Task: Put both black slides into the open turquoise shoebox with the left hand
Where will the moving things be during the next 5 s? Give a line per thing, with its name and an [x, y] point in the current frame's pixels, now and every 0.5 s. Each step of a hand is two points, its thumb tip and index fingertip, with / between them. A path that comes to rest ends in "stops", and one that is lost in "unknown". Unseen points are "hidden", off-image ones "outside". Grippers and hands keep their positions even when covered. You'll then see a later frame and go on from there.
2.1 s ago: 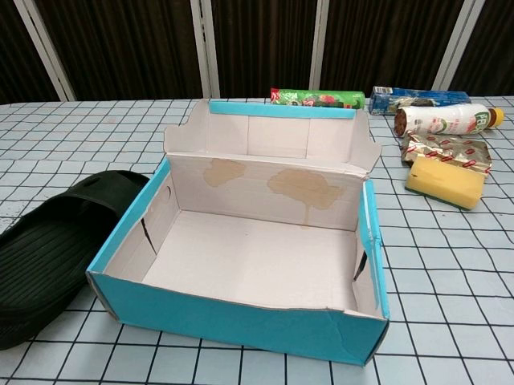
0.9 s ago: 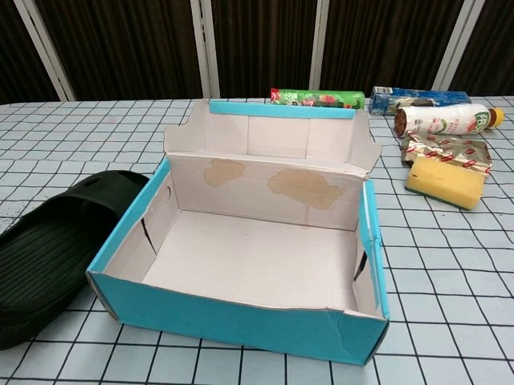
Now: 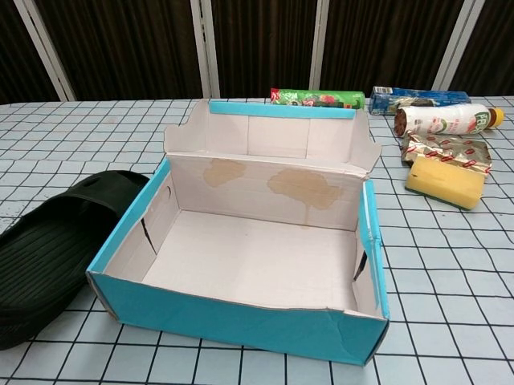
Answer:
black slide sandal: [52, 269] [52, 268] [53, 266] [60, 258] [62, 257] [62, 257] [62, 257] [61, 257] [45, 247] [6, 169] [74, 47]
black slide sandal: [55, 242] [55, 242] [56, 238] [64, 233] [65, 232] [65, 232] [65, 232] [65, 233] [64, 242] [61, 259] [59, 261]
silver five-fingered robot hand: outside [0, 262]/[22, 194] [0, 269]/[34, 200] [3, 275]/[46, 210] [0, 269]/[41, 204] [1, 259]/[38, 192] [5, 269]/[60, 202] [7, 271]/[61, 208] [3, 262]/[42, 221] [0, 192]/[0, 171] [23, 72]/[50, 29]

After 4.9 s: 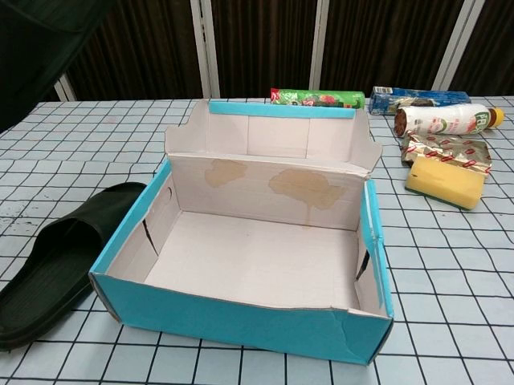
black slide sandal: [28, 44] [192, 74] [260, 129] [267, 171] [255, 188] [240, 201] [241, 206] [249, 210] stops
turquoise shoebox: [251, 237] [251, 237] [251, 237] [252, 237] [252, 236] [232, 233] [233, 230] [243, 232] stops
silver five-fingered robot hand: [0, 80]/[0, 28] [107, 81]/[183, 67] [204, 147]/[267, 155] [212, 198]/[271, 211] [203, 212]/[261, 226] [193, 214]/[246, 227] [197, 216]/[255, 227] [195, 212]/[273, 223] [179, 202]/[278, 215] [122, 190]/[223, 164] [54, 184]/[120, 87]

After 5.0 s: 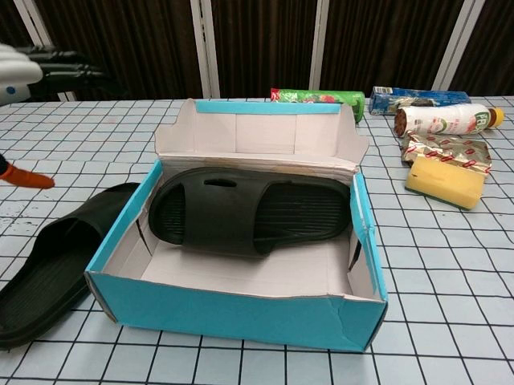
black slide sandal: [59, 261] [59, 261] [59, 261] [57, 260] [48, 250] [26, 124] [162, 74] [234, 156] [267, 193] [266, 232] [259, 259]
silver five-fingered robot hand: [54, 184]/[120, 87] [34, 223]/[84, 163] [67, 241]/[114, 185] [76, 245]/[128, 192] [68, 229]/[111, 180] [29, 99]/[79, 47] [138, 50]/[239, 10] [221, 148]/[332, 124] [252, 189]/[365, 173] [256, 232]/[366, 228] [254, 269]/[354, 279]

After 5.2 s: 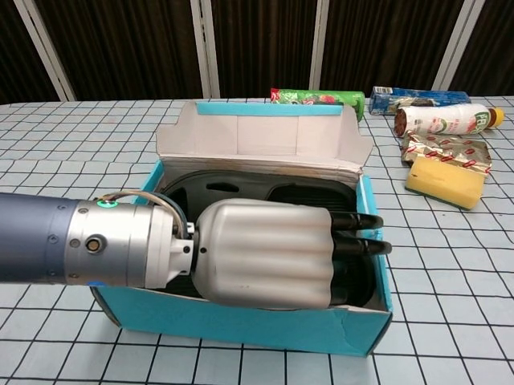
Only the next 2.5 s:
black slide sandal: [257, 269] [253, 272] [248, 265] stops
silver five-fingered robot hand: [253, 281]/[349, 296] [245, 284]/[342, 304] [230, 273]/[335, 299] [197, 229]/[325, 219] [55, 83]/[119, 14] outside

